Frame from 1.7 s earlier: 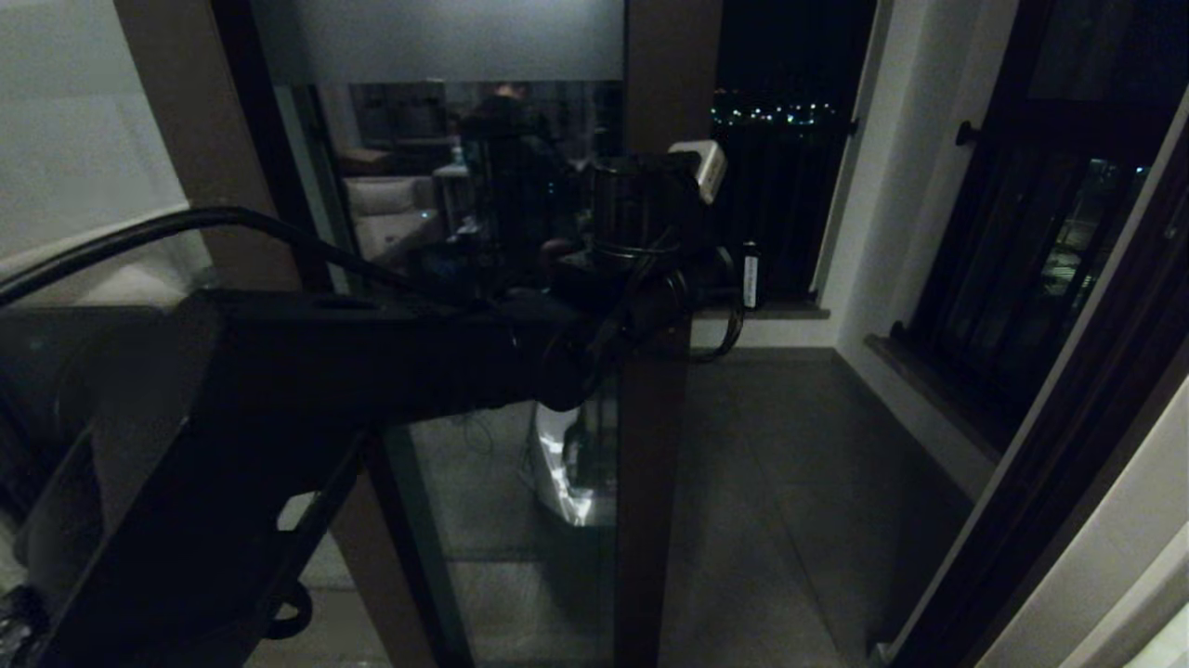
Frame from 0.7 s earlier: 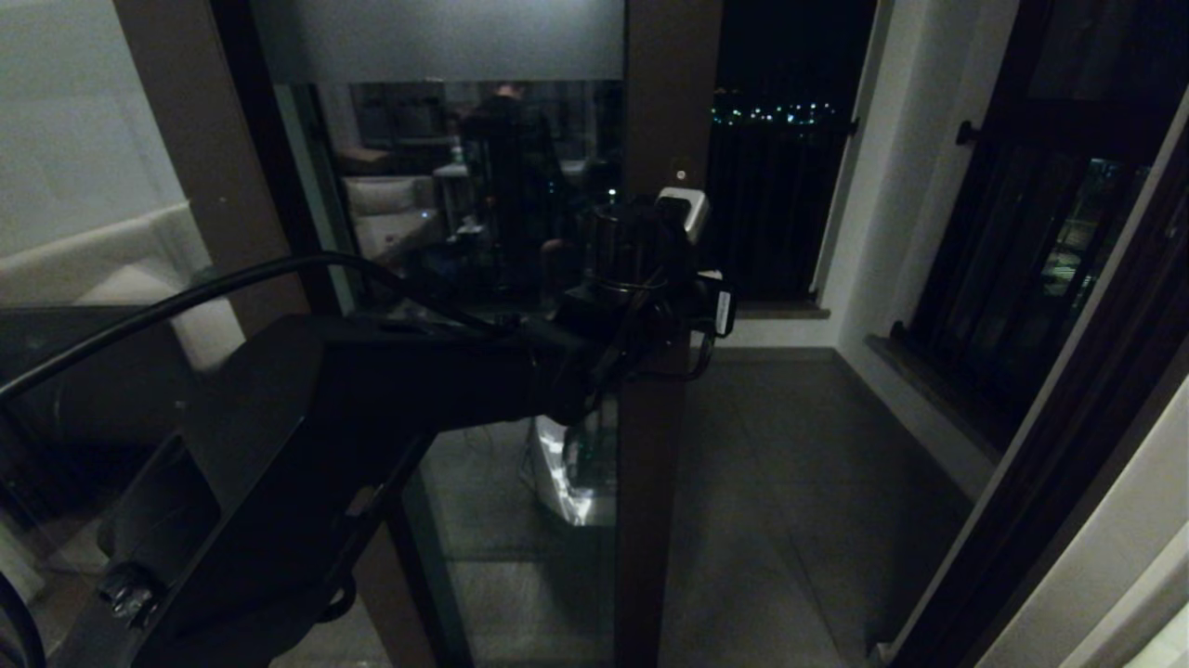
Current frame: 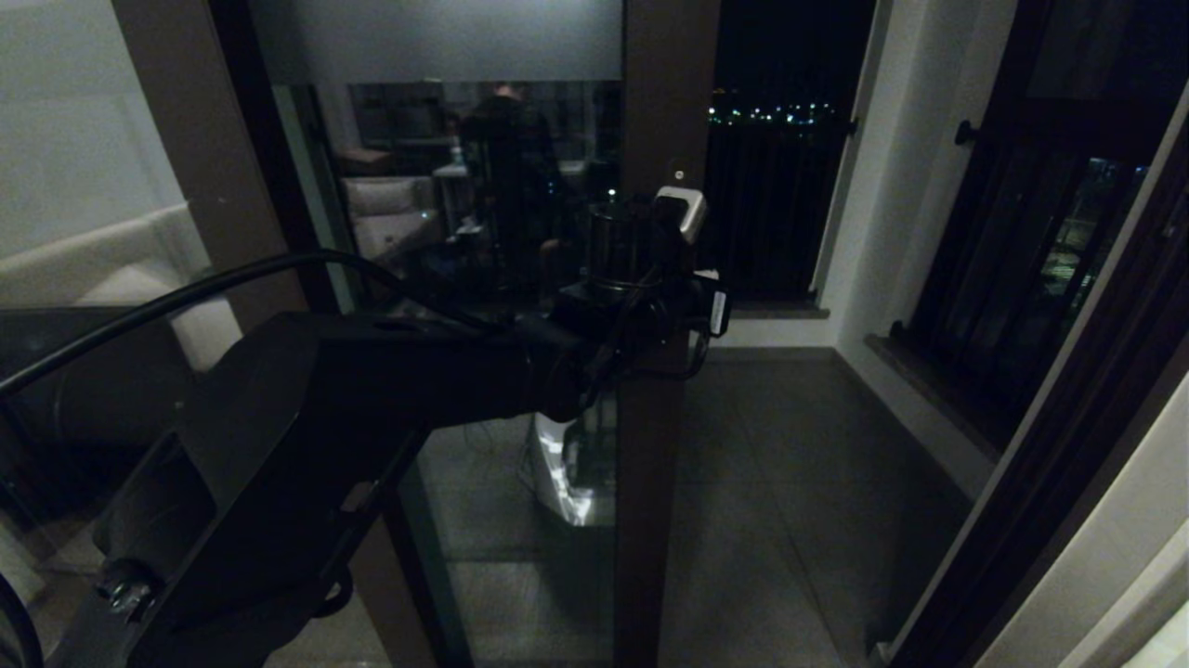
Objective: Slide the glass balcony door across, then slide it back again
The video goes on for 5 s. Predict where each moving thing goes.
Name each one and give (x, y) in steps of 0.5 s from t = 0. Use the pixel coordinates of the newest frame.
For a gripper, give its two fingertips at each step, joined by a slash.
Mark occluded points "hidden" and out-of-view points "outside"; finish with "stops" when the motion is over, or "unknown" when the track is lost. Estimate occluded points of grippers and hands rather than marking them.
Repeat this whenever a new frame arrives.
sliding glass door: (392, 315) (386, 315) (381, 315) (375, 315) (365, 316) (356, 317) (346, 317) (333, 318) (321, 319) (312, 319) (309, 319)
black robot gripper: (671, 243)/(678, 249) (662, 241)/(670, 246) (654, 238)/(662, 244) (645, 235)/(653, 241) (631, 232)/(638, 237) (616, 228)/(624, 233) (601, 225)/(609, 231) (582, 230)/(590, 235) (563, 234)/(571, 239) (551, 236)/(559, 242) (545, 238)/(552, 243)

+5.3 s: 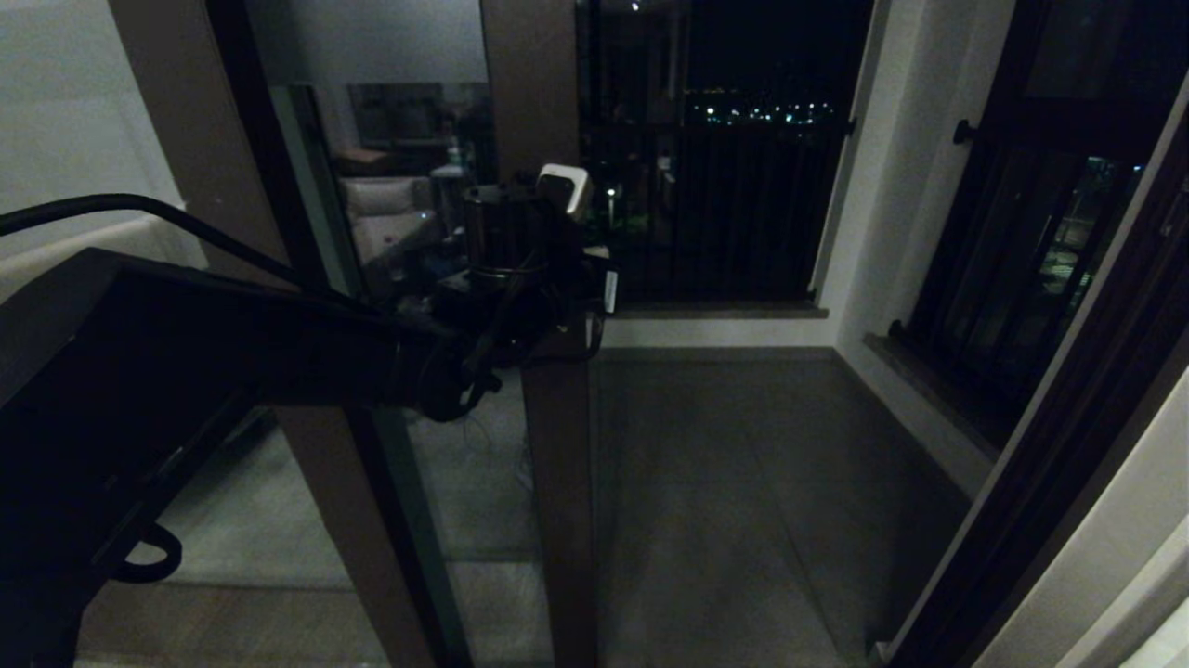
sliding glass door: (307, 319) (296, 321) (285, 321) (272, 323) (257, 323) (247, 325) (238, 325) (228, 327) (221, 327) stops
black robot gripper: (541, 238)/(548, 243) (525, 236)/(532, 241) (508, 236)/(515, 241) (485, 238)/(492, 243) (461, 238)/(468, 244) (445, 241)/(452, 247) (432, 241)/(440, 247) (417, 241)/(425, 247) (406, 241)/(414, 247) (401, 243)/(408, 249) (391, 245)/(398, 250)

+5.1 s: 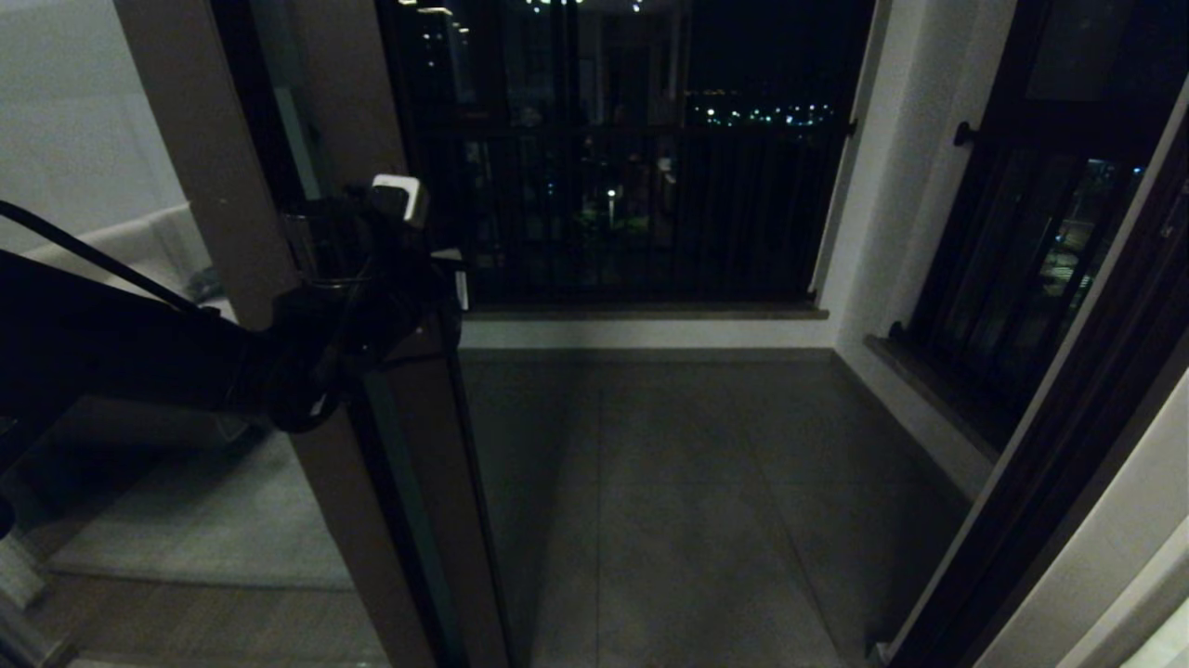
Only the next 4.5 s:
black robot gripper: (388, 245)/(396, 250) (384, 249)/(392, 255) (378, 250)/(386, 256) (370, 252)/(378, 257) (373, 239)/(382, 244) (356, 215)/(376, 217) outside outside outside outside

